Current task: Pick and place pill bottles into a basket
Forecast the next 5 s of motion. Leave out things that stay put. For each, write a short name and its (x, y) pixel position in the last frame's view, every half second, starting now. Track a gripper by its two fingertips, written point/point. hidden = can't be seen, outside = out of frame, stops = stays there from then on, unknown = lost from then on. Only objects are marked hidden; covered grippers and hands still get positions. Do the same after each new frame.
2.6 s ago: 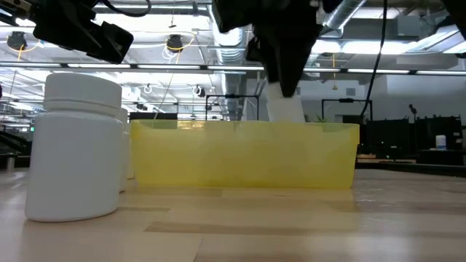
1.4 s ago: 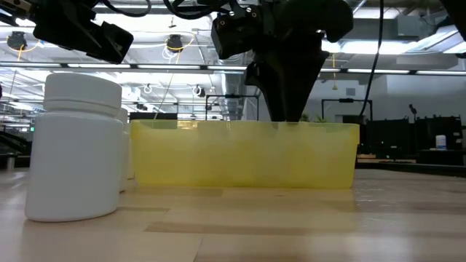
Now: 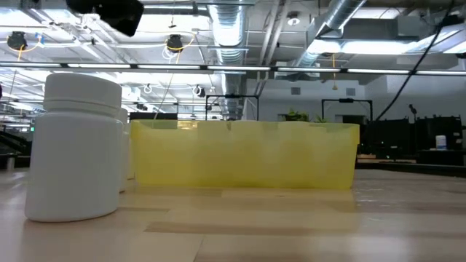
robot's left gripper: (136, 8)/outside (166, 20)/(151, 11) (190, 38)/(178, 29) (204, 37)/(197, 30) (198, 61)/(188, 55) (218, 78)/(209, 77) (211, 85)/(203, 83) (207, 93)/(196, 90) (206, 102)/(192, 99) (212, 106)/(198, 105) (213, 115)/(201, 114)
robot's right gripper: outside (312, 2)/(311, 12) (348, 25)/(338, 36) (368, 74)/(359, 82) (360, 53)/(349, 59) (349, 52)/(341, 58) (349, 52)/(341, 59) (345, 56)/(337, 62) (358, 78)/(347, 84) (354, 77)/(344, 83) (348, 80)/(339, 85)

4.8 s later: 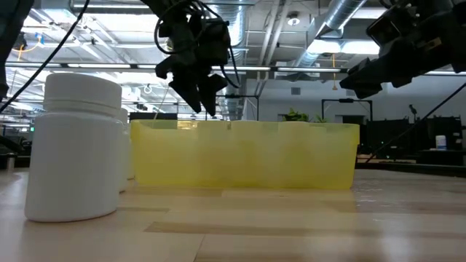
robot's left gripper: (214, 114)/(200, 112) (212, 121)/(199, 120) (212, 130)/(199, 129) (210, 135)/(197, 135) (209, 138)/(197, 138) (209, 144)/(196, 143) (209, 144)/(196, 144) (210, 143)/(198, 143) (209, 143)/(200, 143) (209, 141)/(201, 141) (215, 117)/(209, 116)

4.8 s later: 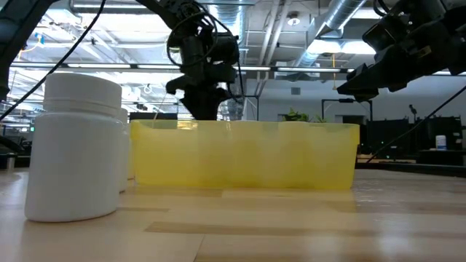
white pill bottle: hidden (205, 90) (208, 82) (219, 93) hidden hidden hidden hidden hidden hidden hidden
robot's left gripper: (214, 128)/(206, 128) (211, 92)/(204, 90) (212, 72)/(204, 71) (224, 83)/(214, 81) (236, 108)/(225, 107) (244, 131)/(232, 130) (244, 137)/(230, 136) (244, 138)/(226, 137) (243, 131)/(221, 131) (220, 86)/(199, 83) (158, 74)/(133, 67)
robot's right gripper: (346, 86)/(338, 91) (347, 87)/(339, 92) (355, 83)/(344, 88) (369, 78)/(356, 85) (371, 81)/(358, 87) (372, 82)/(358, 88) (371, 81)/(358, 88) (372, 81)/(358, 88) (371, 81)/(358, 89) (369, 76)/(356, 84) (365, 71)/(352, 78)

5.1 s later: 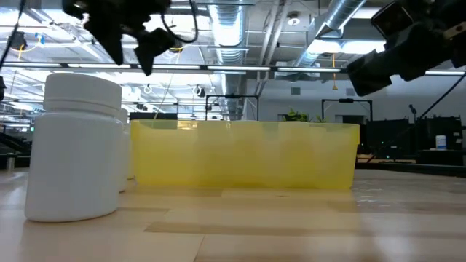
robot's left gripper: (150, 74)/(124, 66) (124, 75)/(94, 61) (116, 96)/(84, 85) (123, 104)/(93, 97) (125, 114)/(95, 109) (126, 121)/(95, 116) (129, 130)/(96, 126) (128, 135)/(94, 131) (128, 135)/(99, 132) (126, 140)/(99, 138) (127, 141)/(100, 138)
robot's right gripper: (367, 68)/(353, 76) (354, 84)/(339, 91) (333, 77)/(320, 84) (325, 80)/(315, 87) stops

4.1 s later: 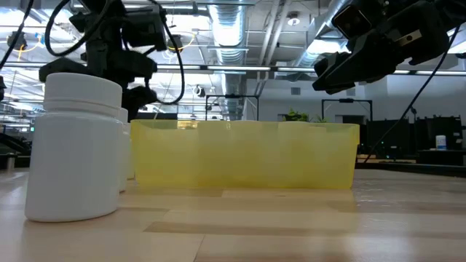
white pill bottle: hidden hidden hidden hidden hidden hidden (161, 91) (186, 93) (210, 96) (206, 118) (202, 139)
robot's left gripper: (127, 138)/(98, 136) (126, 140)/(99, 138) (127, 140)/(101, 138) (122, 140)/(106, 138) (121, 133)/(107, 132) (137, 107)/(125, 107) (167, 70)/(157, 69) (200, 82)/(191, 79) (214, 87)/(205, 84) (207, 109)/(197, 106) (205, 129)/(196, 127)
robot's right gripper: (326, 82)/(314, 87) (326, 82)/(315, 88) (326, 82)/(315, 87) (326, 82)/(315, 87) (326, 82)/(314, 87) (325, 80)/(314, 85) (326, 80)/(314, 85) (328, 83)/(315, 87) (332, 88)/(319, 91) (337, 91)/(323, 94) (337, 91)/(323, 94)

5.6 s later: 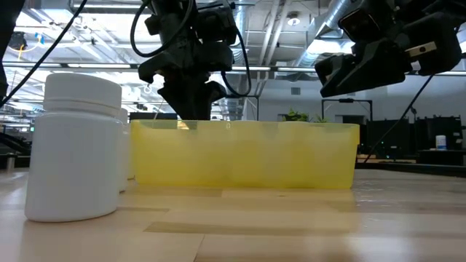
robot's left gripper: (208, 132)/(196, 130) (206, 132)/(195, 130) (207, 129)/(195, 129) (199, 109)/(183, 109) (131, 72)/(103, 58) (111, 78)/(74, 57) (130, 84)/(97, 69) (140, 96)/(114, 82) (141, 113)/(114, 100) (139, 123)/(111, 112) (140, 133)/(112, 123)
robot's right gripper: (337, 91)/(323, 94) (337, 91)/(323, 94) (343, 87)/(327, 92) (344, 89)/(328, 94) (323, 92)/(314, 98) (308, 70)/(300, 78) (311, 74)/(303, 80) (313, 77)/(304, 83) (318, 86)/(309, 92) (323, 95)/(314, 100) (322, 100)/(314, 104)

